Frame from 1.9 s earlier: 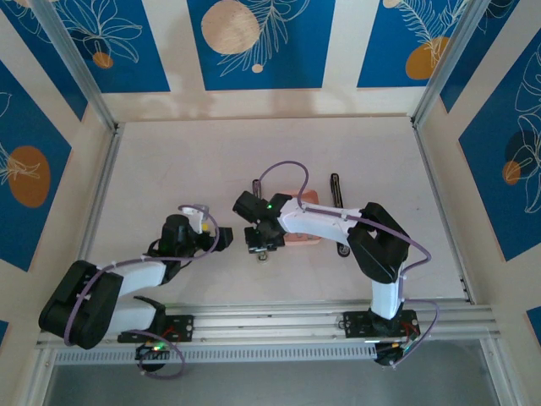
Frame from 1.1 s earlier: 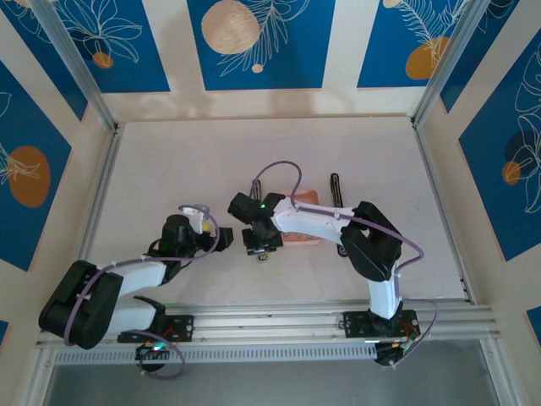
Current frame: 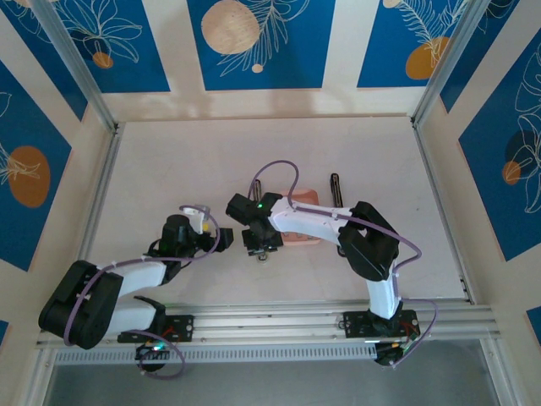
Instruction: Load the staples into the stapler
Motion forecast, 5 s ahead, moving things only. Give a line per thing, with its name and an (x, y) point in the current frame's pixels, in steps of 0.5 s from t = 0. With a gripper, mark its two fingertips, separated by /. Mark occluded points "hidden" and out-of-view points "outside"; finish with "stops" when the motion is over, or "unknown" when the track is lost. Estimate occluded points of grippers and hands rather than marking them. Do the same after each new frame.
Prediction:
robot's right gripper: (256, 252)/(265, 250) (255, 251)/(263, 250) (253, 248)/(262, 246) (256, 250)/(264, 248) (256, 250)/(264, 249) (257, 251)/(262, 250) (260, 248)/(264, 248) (262, 246)/(265, 245) (273, 244)/(276, 243) (299, 263)/(302, 261) (306, 269)/(309, 268)

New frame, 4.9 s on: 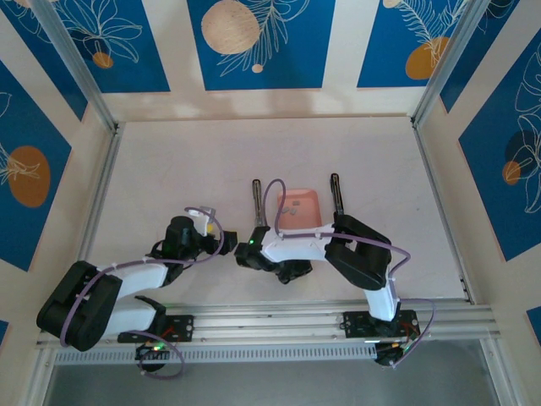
robot's left gripper: (213, 227)/(236, 233) (213, 227)/(236, 232) (214, 226)/(236, 232) (213, 227)/(236, 232) (222, 228)/(241, 236) (236, 233)/(249, 246) (236, 234)/(250, 247) (236, 234)/(250, 247) (236, 234)/(250, 247) (227, 232)/(246, 243) (216, 234)/(238, 241)
robot's right gripper: (306, 268)/(308, 267) (304, 272)/(306, 271) (302, 276)/(305, 274) (296, 278)/(301, 275) (290, 270)/(298, 267) (291, 272)/(301, 269) (294, 272)/(303, 270) (297, 275)/(304, 274) (298, 275)/(303, 274) (297, 267)/(301, 267) (275, 247)/(279, 247)

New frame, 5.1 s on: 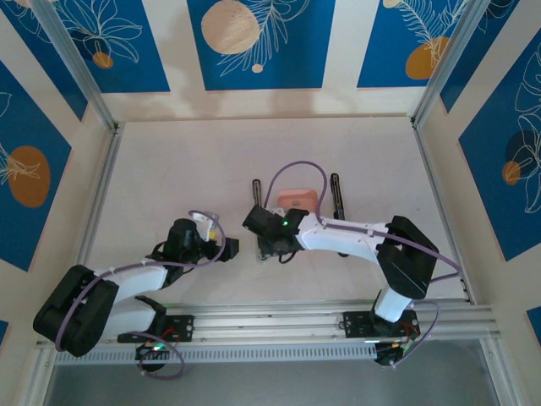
robot's right gripper: (271, 246)/(275, 245) (261, 242)/(265, 241) (261, 243)/(264, 242) (260, 244)/(264, 243) (260, 245)/(264, 244) (260, 247)/(264, 246) (261, 249)/(265, 248) (261, 249)/(265, 249) (261, 250)/(268, 249) (264, 241)/(271, 240) (265, 246)/(272, 246)

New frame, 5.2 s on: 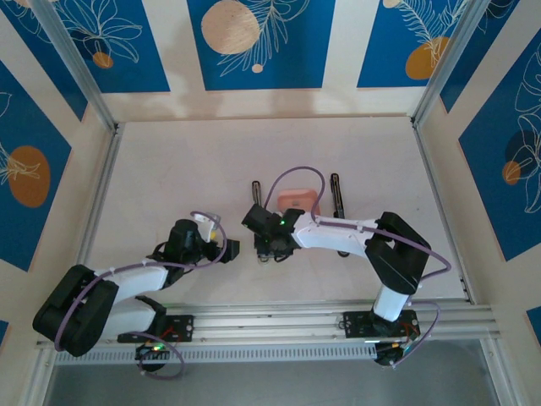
robot's left gripper: (216, 235)/(238, 242) (219, 228)/(241, 236) (229, 219)/(250, 227) (236, 212)/(257, 217) (234, 201)/(257, 207) (230, 201)/(254, 206) stops
robot's right gripper: (265, 250)/(270, 250) (268, 249)/(274, 249) (305, 233)/(315, 235) (293, 212)/(304, 214) (292, 212)/(301, 213) (290, 210)/(298, 212) stops

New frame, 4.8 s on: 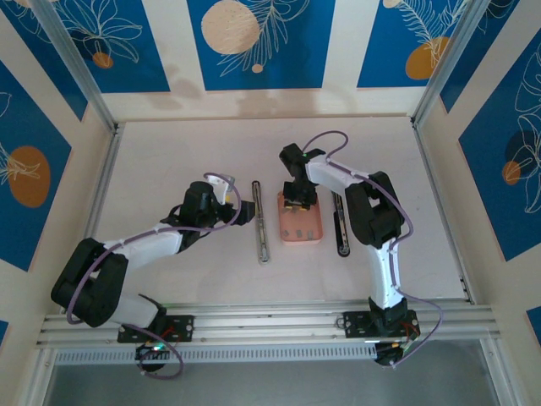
robot's left gripper: (229, 198)/(253, 204) (229, 198)/(253, 204) (232, 198)/(255, 205) (248, 205)/(270, 216) (249, 205)/(271, 217) (249, 206)/(271, 218) (249, 211)/(270, 224) (248, 215)/(268, 231) stops
robot's right gripper: (291, 207)/(300, 208) (295, 209)/(298, 209) (297, 205)/(300, 205) (337, 226)/(340, 227) (356, 239)/(360, 240) (344, 242)/(348, 243) (341, 241)/(344, 242) (336, 240)/(339, 241) (337, 238)/(340, 238) stops

